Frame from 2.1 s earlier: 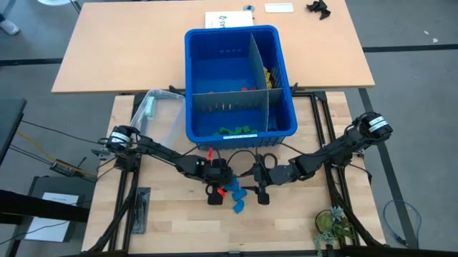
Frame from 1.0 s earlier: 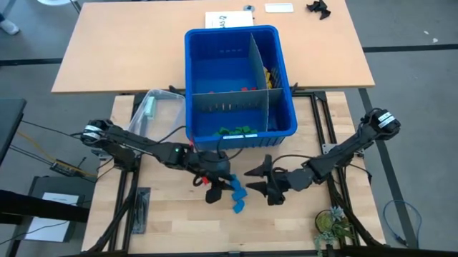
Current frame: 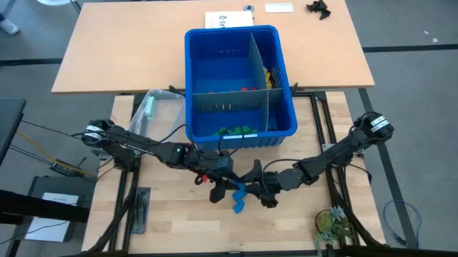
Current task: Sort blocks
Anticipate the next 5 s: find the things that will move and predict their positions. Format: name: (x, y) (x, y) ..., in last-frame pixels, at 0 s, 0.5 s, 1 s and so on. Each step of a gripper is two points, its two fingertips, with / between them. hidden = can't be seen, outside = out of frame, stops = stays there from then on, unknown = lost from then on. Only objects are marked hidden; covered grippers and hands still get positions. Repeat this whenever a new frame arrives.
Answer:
blue block: (240, 185) (240, 183) (239, 180) (249, 153) (272, 121) hidden hidden hidden hidden hidden hidden
blue cube block: (233, 178) (233, 178) (233, 178) (233, 178) (233, 178) (233, 178) (233, 178) (241, 172) (244, 170) stops
robot's left gripper: (240, 182)/(239, 190) (240, 178)/(240, 187) (230, 157)/(231, 167) (220, 158)/(221, 168) (221, 167)/(222, 177) (222, 168)/(223, 178) (231, 175)/(231, 184) (231, 174)/(232, 183) (236, 172)/(237, 181) (236, 171)/(237, 180) (238, 155)/(240, 164)
robot's right gripper: (239, 189)/(236, 181) (238, 187)/(237, 181) (238, 183)/(237, 177) (242, 160)/(244, 153) (274, 109)/(279, 103) (275, 118)/(282, 110) (270, 135)/(275, 122) (266, 140)/(271, 127) (261, 152)/(265, 138) (261, 154)/(266, 138) (259, 170)/(261, 153)

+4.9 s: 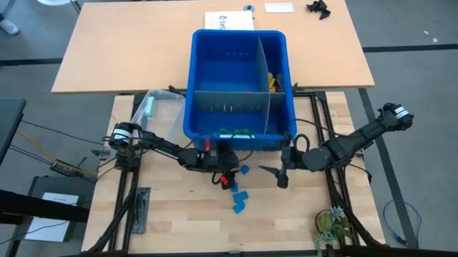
blue cube block: (245, 169) (245, 169) (245, 169) (245, 169) (246, 168) (246, 167) (248, 168) (262, 148) (283, 115) (281, 117) hidden
robot's left gripper: (238, 160)/(240, 169) (239, 162)/(240, 171) (230, 167)/(232, 176) (229, 167)/(232, 176) (233, 167)/(236, 175) (233, 166)/(236, 175) (233, 168)/(235, 176) (232, 173)/(234, 182) (235, 171)/(237, 181) (235, 169)/(237, 178) (233, 177)/(233, 190)
robot's right gripper: (259, 166)/(262, 149) (252, 181)/(254, 165) (242, 176)/(248, 164) (244, 174)/(250, 161) (247, 173)/(250, 160) (242, 174)/(245, 161) (244, 173)/(245, 167) (257, 150)/(259, 144) (277, 115)/(281, 110) (275, 120)/(281, 112) (273, 126)/(279, 115)

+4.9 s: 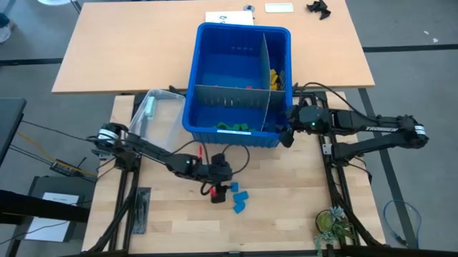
blue cube block: (234, 187) (234, 186) (235, 186) (235, 184) (238, 180) (241, 177) (243, 178) (247, 173) (260, 148) (274, 123) hidden
robot's left gripper: (233, 175)/(233, 187) (234, 179)/(233, 192) (239, 179)/(237, 192) (238, 182)/(237, 191) (240, 180)/(239, 189) (244, 173)/(243, 182) (247, 176)/(245, 184) (247, 176)/(245, 185) (247, 166)/(245, 176) (243, 153)/(244, 164) (242, 164)/(243, 175)
robot's right gripper: (273, 125)/(279, 114) (273, 126)/(278, 115) (271, 127)/(277, 116) (271, 127)/(277, 117) (271, 135)/(274, 123) (269, 169)/(265, 155) (247, 184)/(242, 174) (243, 180)/(241, 176) (248, 172)/(247, 168) (272, 123)/(274, 119) (275, 119)/(281, 110)

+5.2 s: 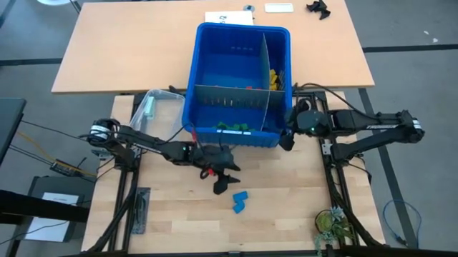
long blue block: (240, 196) (240, 196) (243, 198) (254, 193) (254, 193) (254, 193) (256, 191) (259, 186) (263, 181) (268, 150) (274, 123)
blue half-round block: (241, 204) (241, 204) (243, 206) (252, 219) stops
robot's left gripper: (241, 171)/(240, 182) (235, 184)/(235, 194) (240, 188)/(239, 198) (238, 169)/(239, 179) (254, 182)/(250, 193) (258, 188)/(253, 197) (257, 189)/(252, 198) (257, 181)/(255, 187) (259, 179)/(258, 185) (263, 147)/(264, 154) (269, 115)/(272, 122)
robot's right gripper: (273, 128)/(279, 115) (272, 132)/(278, 120) (273, 132)/(278, 120) (273, 132)/(278, 120) (273, 132)/(278, 120) (273, 135)/(278, 123) (271, 135)/(276, 123) (271, 135)/(276, 124) (272, 138)/(276, 126) (277, 126)/(281, 113) (278, 119)/(284, 107)

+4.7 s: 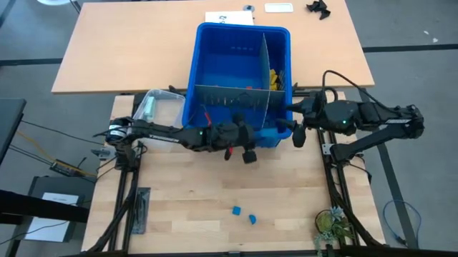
long blue block: (269, 133) (275, 120) (271, 124) stops
robot's left gripper: (262, 130)/(264, 137) (268, 114)/(272, 125) (244, 140)/(246, 153) (234, 164)/(235, 176) (235, 176)/(234, 188) (236, 175)/(237, 187) (236, 176)/(236, 187) (236, 174)/(237, 186) (237, 176)/(237, 188) (240, 185)/(238, 196) (242, 198)/(239, 209)
robot's right gripper: (278, 119)/(283, 107) (279, 120)/(284, 108) (271, 167)/(270, 154) (259, 189)/(257, 176) (252, 191)/(251, 179) (248, 192)/(247, 178) (252, 206)/(248, 190) (249, 212)/(244, 197) (254, 208)/(250, 194) (259, 202)/(257, 187) (264, 202)/(261, 187)

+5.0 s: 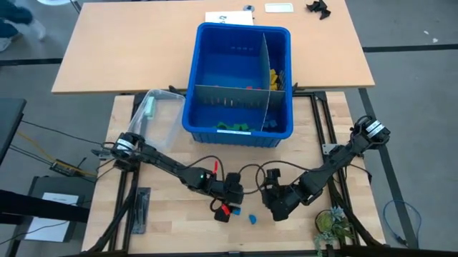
blue cube block: (236, 211) hidden hidden (275, 127) hidden hidden hidden hidden hidden hidden hidden
robot's left gripper: (242, 198)/(239, 209) (240, 203)/(237, 214) (244, 204)/(243, 211) (276, 140)/(278, 149) (276, 109)/(279, 118) (273, 142)/(273, 156) (260, 196)/(255, 208) (259, 215)/(253, 225) (257, 217)/(252, 224) (264, 211)/(262, 216) (279, 145)/(279, 150)
robot's right gripper: (264, 202)/(261, 187) (269, 198)/(266, 183) (273, 200)/(270, 186) (284, 175)/(285, 159) (286, 158)/(290, 144) (288, 173)/(289, 158) (285, 186)/(286, 169) (284, 192)/(284, 175) (285, 193)/(284, 177) (287, 195)/(286, 178) (294, 168)/(295, 152)

